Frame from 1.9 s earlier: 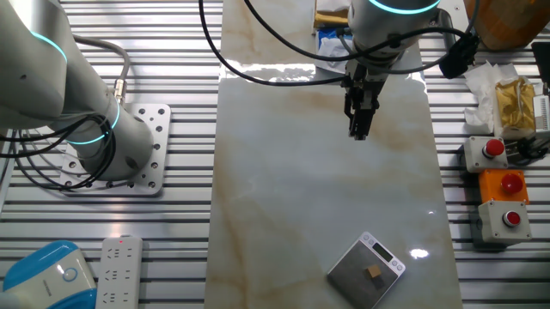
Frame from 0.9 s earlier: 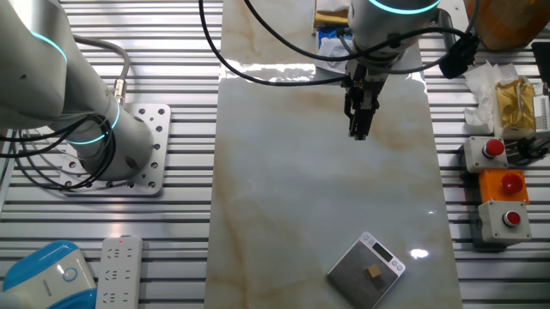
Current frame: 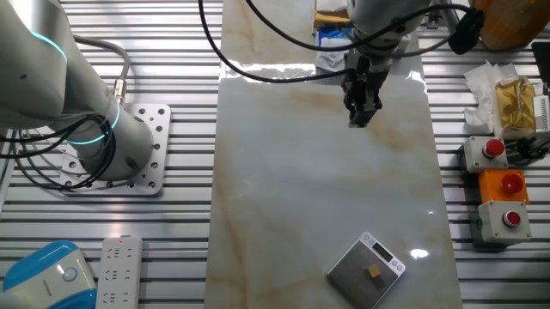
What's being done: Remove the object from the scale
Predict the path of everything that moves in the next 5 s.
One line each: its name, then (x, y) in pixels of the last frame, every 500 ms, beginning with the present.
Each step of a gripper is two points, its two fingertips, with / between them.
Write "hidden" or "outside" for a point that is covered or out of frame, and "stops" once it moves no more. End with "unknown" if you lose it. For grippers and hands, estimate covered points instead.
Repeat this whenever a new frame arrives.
gripper: (349, 100)/(355, 126) (352, 111)/(353, 117) (352, 113)/(352, 113) (353, 112)/(353, 112) (356, 121)/(356, 121) (375, 169)/(375, 169) (386, 225)/(386, 225) (387, 242)/(387, 242) (391, 243)/(391, 243) (393, 241)/(393, 241) (396, 241)/(396, 241)

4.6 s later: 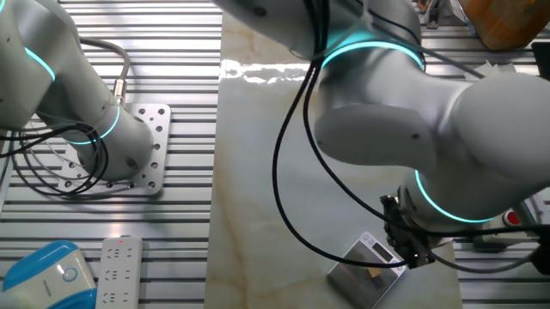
gripper: (393, 241)/(393, 241) (396, 242)/(396, 242) (395, 241)/(395, 241) (395, 241)/(395, 241) (394, 242)/(394, 242) (392, 252)/(392, 252) (383, 260)/(383, 260) (377, 271)/(377, 271) (376, 278)/(376, 278) (374, 276)/(375, 277) (370, 270)/(376, 282)

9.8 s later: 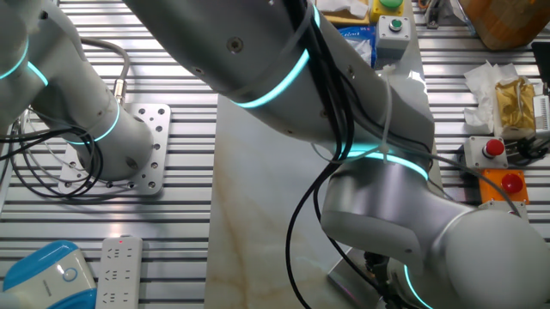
small wooden cube: hidden hidden hidden hidden hidden hidden hidden (375, 253) (375, 229) (382, 211) (386, 205)
gripper: (372, 266)/(380, 285) (371, 266)/(380, 286) (373, 269)/(378, 282) (374, 271)/(377, 280) (374, 271)/(377, 280) (374, 271)/(377, 279) (376, 269)/(379, 277) (377, 259)/(381, 267) (371, 231)/(374, 239) (383, 204)/(385, 212) (386, 200)/(388, 209)

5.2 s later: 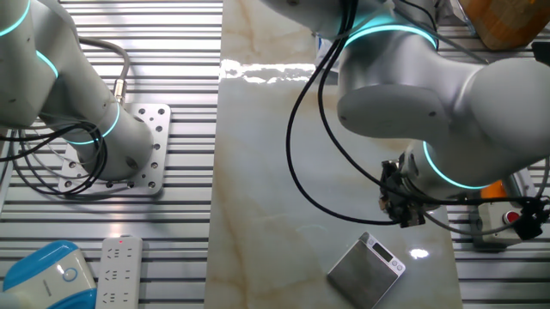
small wooden cube: (386, 205) (386, 205) (384, 205) (384, 205) (384, 204) (383, 197) (380, 184) (375, 174) (363, 172) (359, 171) (356, 170)
gripper: (386, 200)/(388, 208) (386, 200)/(388, 209) (386, 200)/(388, 208) (386, 201)/(388, 209) (386, 201)/(389, 209) (385, 201)/(388, 209) (384, 190)/(387, 198) (376, 172)/(378, 179) (363, 167)/(365, 174) (360, 165)/(362, 172) (358, 164)/(360, 171)

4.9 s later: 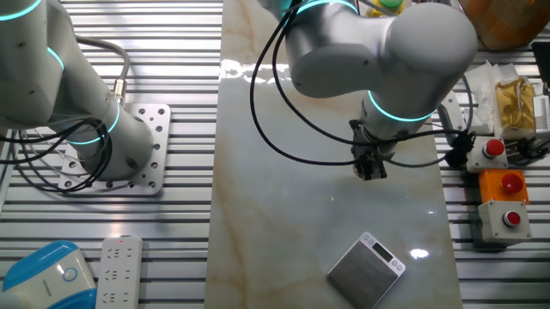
gripper: (359, 164)/(361, 171) (356, 166)/(357, 173) (355, 166)/(356, 173) (354, 165)/(355, 173) (354, 158)/(357, 180) (354, 155)/(357, 180) (354, 156)/(356, 173) (354, 158)/(355, 166) (359, 169)/(359, 169) (365, 174)/(365, 174) (365, 174)/(365, 174)

